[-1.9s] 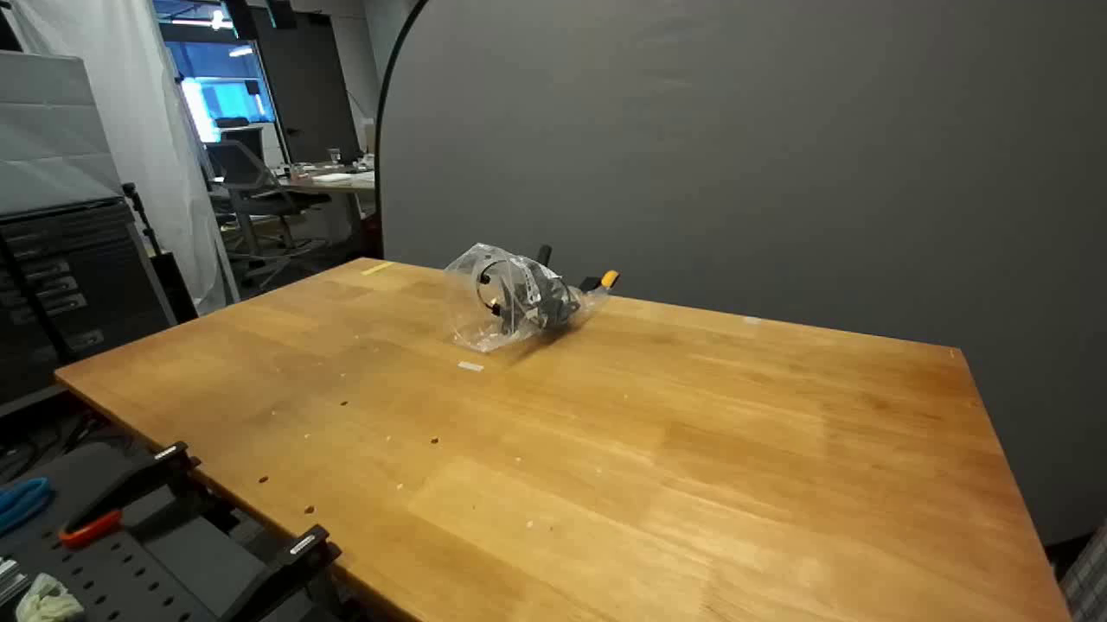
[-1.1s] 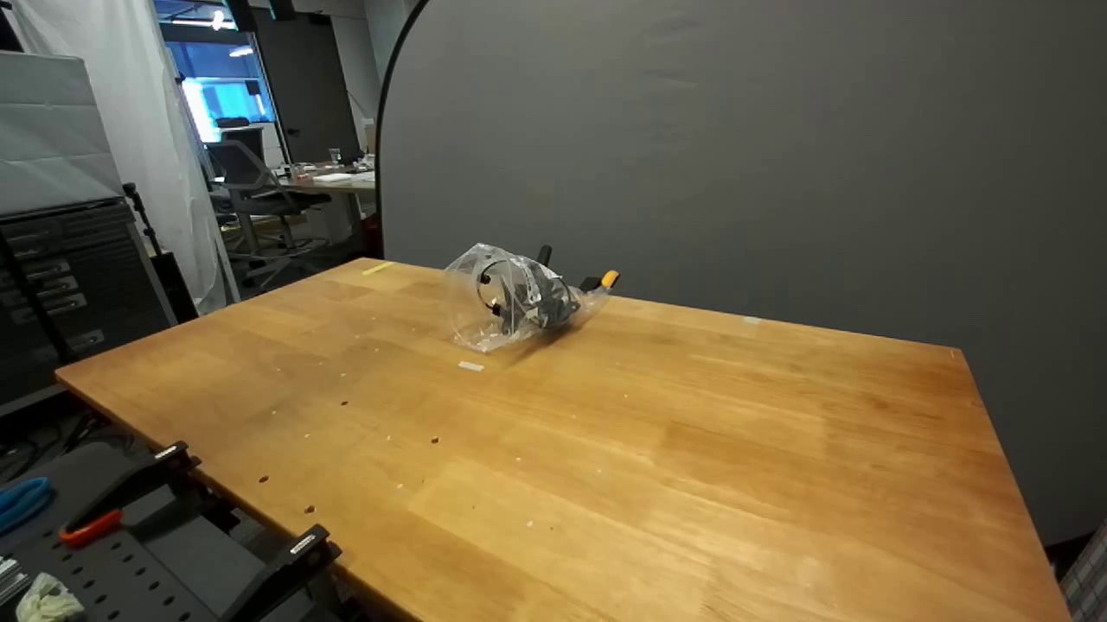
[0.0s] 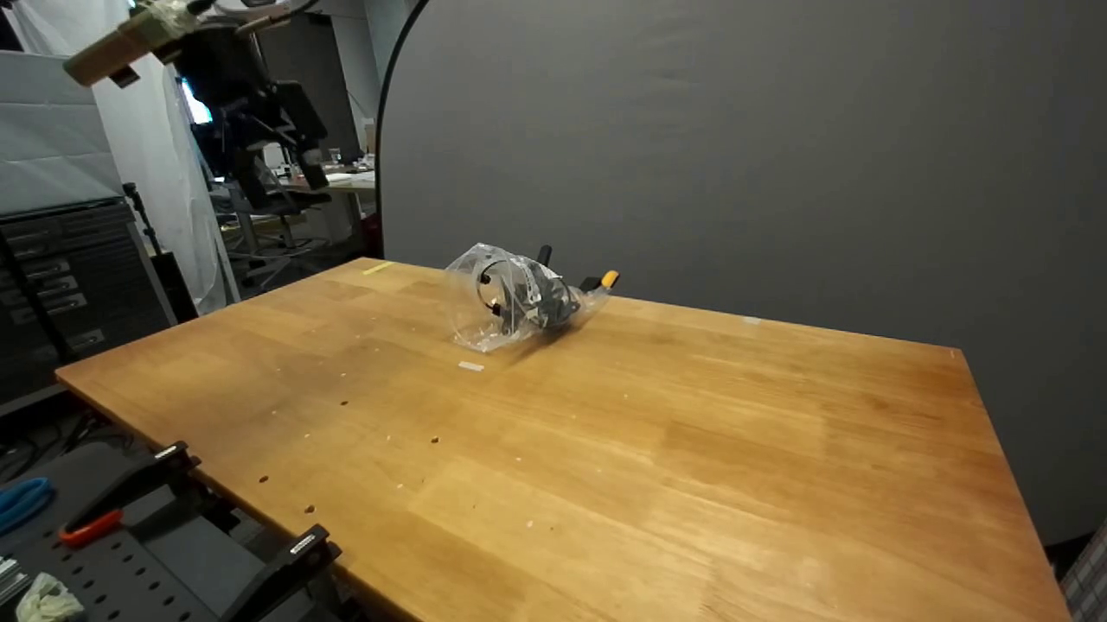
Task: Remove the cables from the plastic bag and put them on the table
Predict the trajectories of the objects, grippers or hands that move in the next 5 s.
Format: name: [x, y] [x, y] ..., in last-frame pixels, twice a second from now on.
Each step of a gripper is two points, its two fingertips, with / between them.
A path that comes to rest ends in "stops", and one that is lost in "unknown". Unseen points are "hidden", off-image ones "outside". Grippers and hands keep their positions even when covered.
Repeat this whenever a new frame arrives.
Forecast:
black cable bundle: [528, 297] [528, 297] [528, 297] [528, 297] [528, 297] [530, 299] [531, 299] [528, 296] [503, 297] [454, 308] [367, 333]
gripper: [321, 187]/[268, 207] [370, 256]/[317, 279] [423, 284]/[376, 306] [471, 288]/[430, 305] [509, 284]/[470, 301] [527, 278]/[489, 296] [529, 289]/[502, 303] [518, 288]/[513, 291] [488, 285]/[487, 286] [421, 292]/[419, 292] [351, 267]/[349, 268]

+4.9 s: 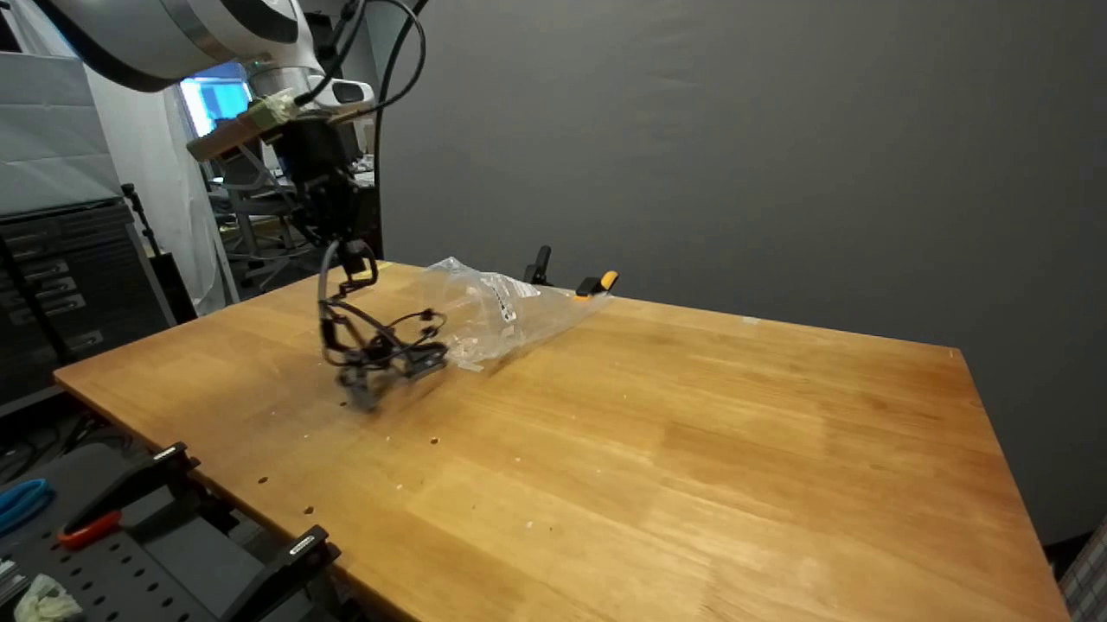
black cable bundle: [372, 337] [335, 309] [247, 302] [271, 312] [301, 314] [349, 334] [394, 347] [406, 346] [417, 346] [427, 344] [436, 342]
gripper: [362, 272]/[359, 272] [311, 234]/[309, 234] [238, 222]/[236, 221] [263, 246]/[261, 245] [316, 246]/[315, 245] [378, 315]/[378, 314] [430, 347]/[429, 346] [487, 293]/[486, 293] [474, 255]/[465, 263] [499, 210]/[475, 249] [532, 200]/[508, 263]

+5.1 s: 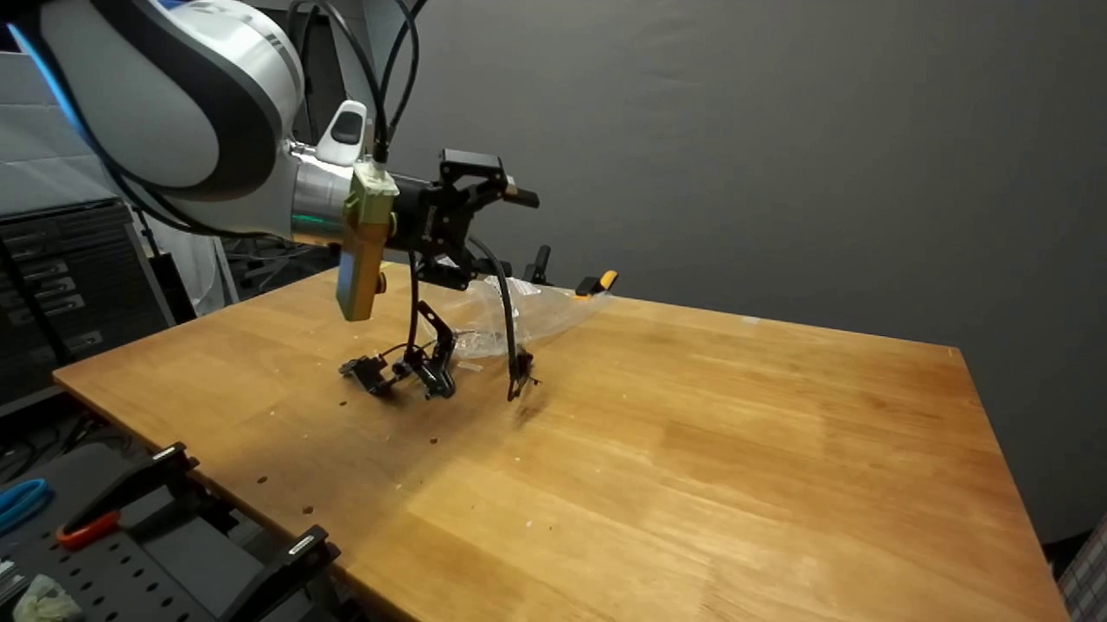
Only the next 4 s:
black cable bundle: [438, 342] [437, 342] [436, 342] [439, 345] [443, 349] [444, 352] [442, 353] [446, 356] [451, 359]
gripper: [534, 204]/[510, 268] [535, 208]/[511, 273] [534, 210]/[509, 275] [539, 229]/[500, 289] [567, 242]/[522, 304] [573, 244]/[525, 304] [573, 244]/[525, 304] [556, 274]/[502, 326] [556, 292]/[496, 335]

